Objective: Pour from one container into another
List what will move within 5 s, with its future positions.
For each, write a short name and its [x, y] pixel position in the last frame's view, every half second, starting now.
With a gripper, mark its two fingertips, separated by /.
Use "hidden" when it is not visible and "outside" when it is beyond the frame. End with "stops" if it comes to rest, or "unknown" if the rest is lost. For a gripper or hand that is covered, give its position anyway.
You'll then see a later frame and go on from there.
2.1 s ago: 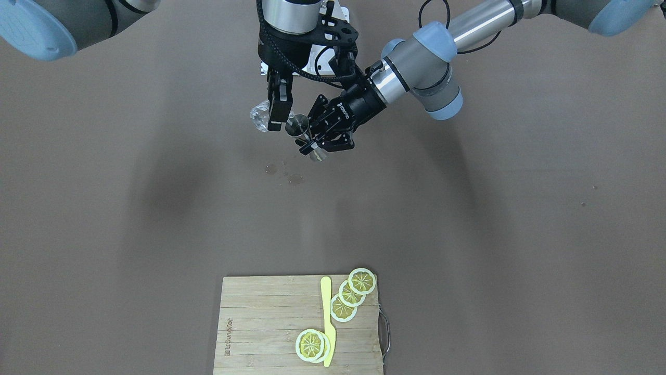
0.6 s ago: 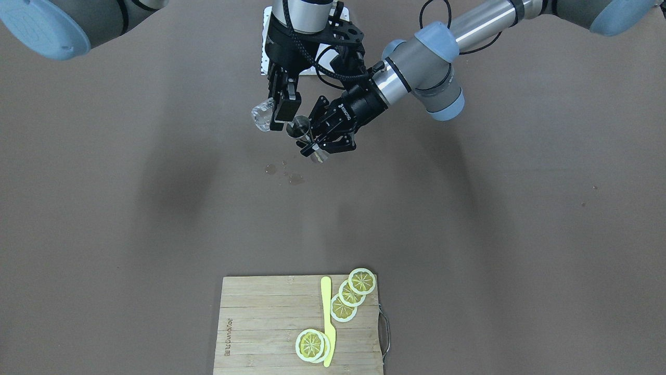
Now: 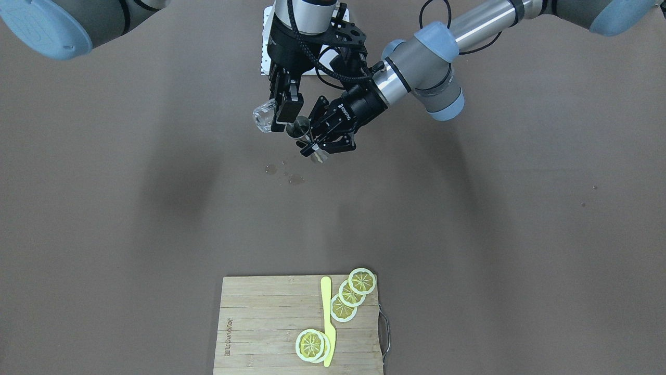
small clear glass measuring cup: [271, 117] [271, 118] [275, 117] [280, 117] [272, 116] [237, 115] [201, 115] [131, 125] hidden hidden hidden
steel double-cone jigger: [308, 140] [308, 140] [308, 140] [309, 141] [309, 142] [310, 143] [311, 144] [334, 161] [388, 173] [447, 185] [488, 192]
robot's left gripper: [302, 154]/[299, 147] [302, 154]/[299, 147] [302, 154]/[299, 147] [303, 155]/[299, 148] [304, 157]/[300, 150] [304, 158]/[301, 151] [305, 159]/[301, 152] [330, 177]/[326, 170] [396, 204]/[390, 197] [443, 218]/[435, 212] [484, 211]/[476, 205]
robot's right gripper: [277, 120]/[281, 139] [278, 120]/[282, 139] [281, 120]/[285, 139] [289, 119]/[292, 137] [288, 123]/[291, 142] [260, 122]/[261, 142] [208, 123]/[204, 144] [135, 132]/[128, 155] [74, 152]/[65, 176] [8, 180]/outside outside

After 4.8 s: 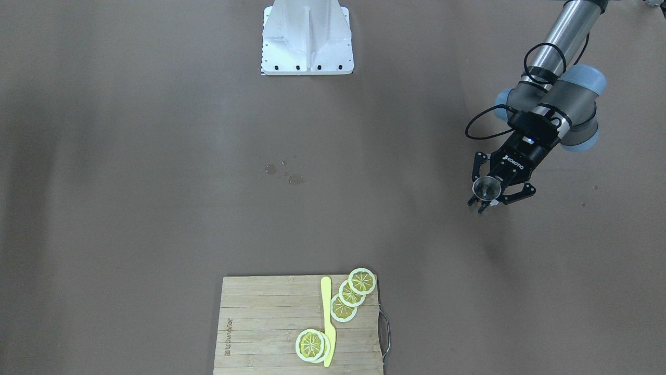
small clear glass measuring cup: hidden hidden hidden hidden hidden hidden hidden hidden [34, 182] [46, 188] [50, 190]
steel double-cone jigger: [486, 193] [491, 191] [495, 190] [500, 189] [506, 189] [512, 189] [519, 189] [526, 191] stops
robot's left gripper: [474, 213]/[466, 207] [488, 212]/[480, 206] [478, 211]/[470, 206] [492, 205]/[483, 201] [506, 206]/[497, 202] [510, 204]/[501, 201] [515, 202]/[506, 199] [521, 205]/[513, 202] [525, 207]/[518, 204] stops
robot's right gripper: outside outside outside outside outside outside [10, 177]/outside [43, 180]/[20, 201] [61, 185]/[40, 205] [69, 188]/[50, 207] [70, 188]/[54, 206]

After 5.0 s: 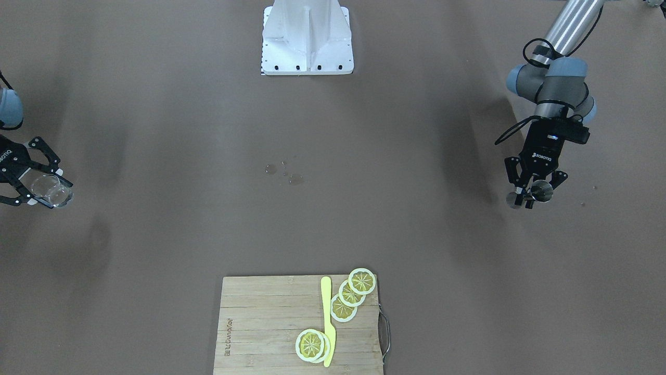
small clear glass measuring cup: [50, 190] [53, 191] [58, 192] [68, 195] [77, 198] [82, 202] [88, 206] stops
robot's right gripper: [70, 188]/[54, 206] [71, 188]/[56, 206] [73, 189]/[59, 208] [77, 191]/[63, 209] [95, 193]/[81, 210] [104, 202]/[91, 219] stops

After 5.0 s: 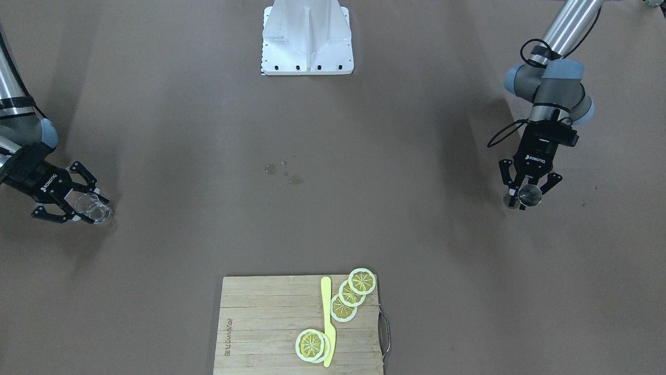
steel double-cone jigger: [523, 197] [526, 195] [531, 195] [538, 196] [545, 197] [543, 197] [539, 196] [535, 196] [532, 198] [530, 200] [529, 203]
robot's left gripper: [520, 211]/[511, 208] [521, 210]/[512, 207] [536, 210]/[526, 208] [559, 213]/[549, 212] [549, 212]/[540, 211] [543, 211]/[534, 210] [538, 210]/[529, 209] [536, 210]/[526, 209] [537, 210]/[523, 209] [538, 210]/[522, 208] [542, 209]/[515, 205]
robot's right gripper: [106, 203]/[94, 220] [107, 203]/[94, 220] [108, 203]/[96, 220] [111, 202]/[99, 219] [112, 202]/[100, 219] [114, 197]/[97, 221] [113, 191]/[91, 223] [107, 191]/[84, 224] [86, 193]/[60, 228] [68, 201]/[39, 237] [41, 216]/[5, 253]

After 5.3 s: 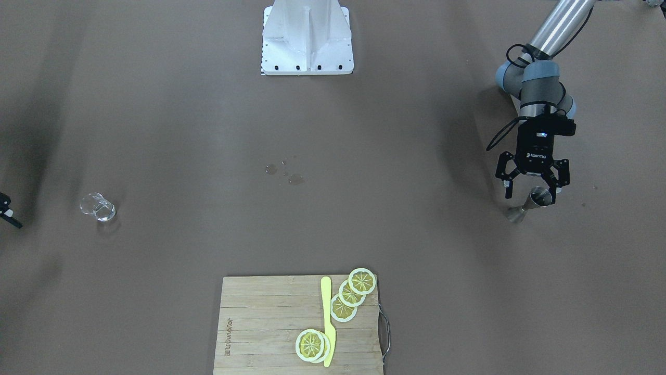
robot's left gripper: [547, 206]/[511, 201] [556, 199]/[516, 193] [569, 170]/[528, 163] [565, 132]/[521, 123] [543, 124]/[497, 116] [527, 139]/[482, 127] [525, 155]/[485, 138] [538, 162]/[499, 144] [605, 154]/[565, 145] [660, 133]/[625, 139] outside
robot's right gripper: [17, 228]/outside outside outside outside outside outside outside outside outside outside outside

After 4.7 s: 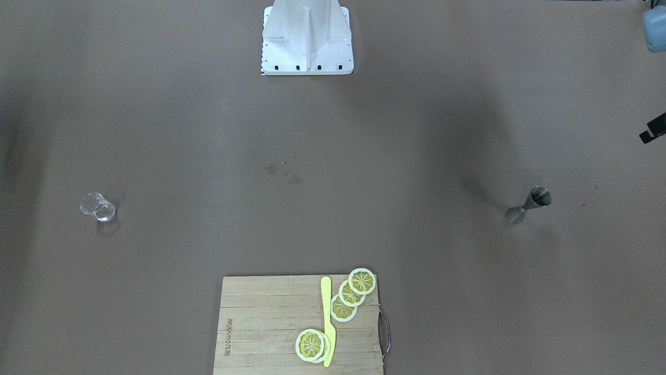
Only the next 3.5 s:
robot's left gripper: outside/[641, 140] outside outside stops

